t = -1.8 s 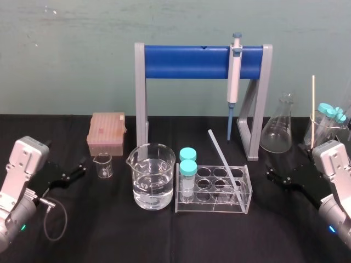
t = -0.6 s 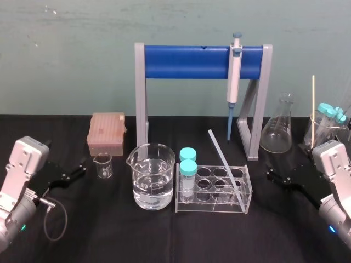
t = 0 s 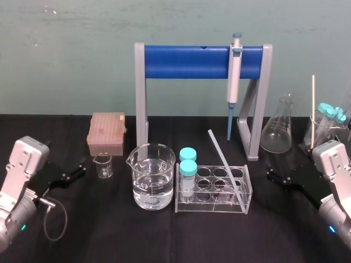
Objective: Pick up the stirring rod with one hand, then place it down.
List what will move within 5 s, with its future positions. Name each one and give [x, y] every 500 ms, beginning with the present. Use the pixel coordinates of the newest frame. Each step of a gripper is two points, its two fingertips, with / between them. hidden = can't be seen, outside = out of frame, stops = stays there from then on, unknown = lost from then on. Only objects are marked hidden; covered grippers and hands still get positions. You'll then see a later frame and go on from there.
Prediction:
white stirring rod: [228, 170] [228, 170] [228, 170] [228, 170] [228, 170] [228, 170] [228, 170] [228, 170] [229, 170] [230, 169] [235, 157]
robot's right gripper: [266, 164]/[296, 149] [266, 164]/[296, 149] [262, 156]/[292, 139] [229, 157]/[254, 135] [211, 156]/[233, 136] [204, 157]/[223, 141] [203, 157]/[222, 141] [204, 155]/[221, 142] [209, 152]/[217, 146] [214, 150]/[216, 149] [218, 137]/[220, 136]

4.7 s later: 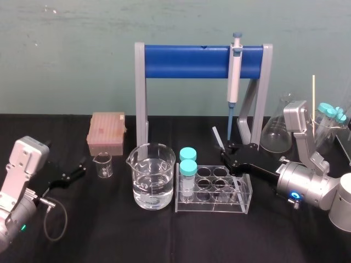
white stirring rod: [230, 169] [239, 149] [248, 128] [255, 113] [256, 116] [257, 120] [258, 123] stops
robot's right gripper: [214, 150]/[216, 149] [222, 117]/[224, 116] [241, 75]/[243, 74] [248, 102]/[250, 100] [251, 104]/[254, 102] stops

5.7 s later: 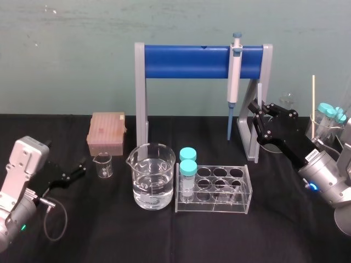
white stirring rod: [258, 123] [258, 123] [256, 120] [249, 119] [241, 127] [239, 135] [240, 140] [241, 142] [242, 143] [239, 148] [234, 156]
robot's right gripper: [250, 104]/[253, 103] [250, 104]/[253, 103] [250, 103]/[252, 101] [237, 101]/[239, 99] [232, 108]/[234, 106] [230, 115]/[232, 113] [230, 120]/[232, 118] [232, 121]/[234, 119] [235, 121]/[237, 119] [229, 125]/[231, 124] [224, 136]/[225, 135]

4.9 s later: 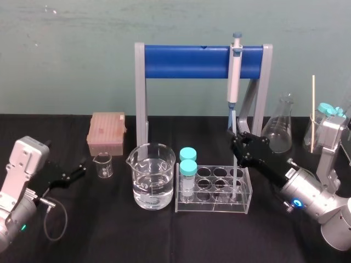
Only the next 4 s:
white stirring rod: [235, 155] [233, 161] [233, 162] [233, 164] [231, 168] stops
robot's right gripper: [226, 134]/[227, 132] [220, 142]/[222, 141] [221, 141]/[223, 140] [222, 141]/[223, 140] [216, 143]/[225, 136] [212, 146]/[229, 133] [225, 124]/[248, 109] [276, 123]/[302, 123] [280, 135]/[305, 136]

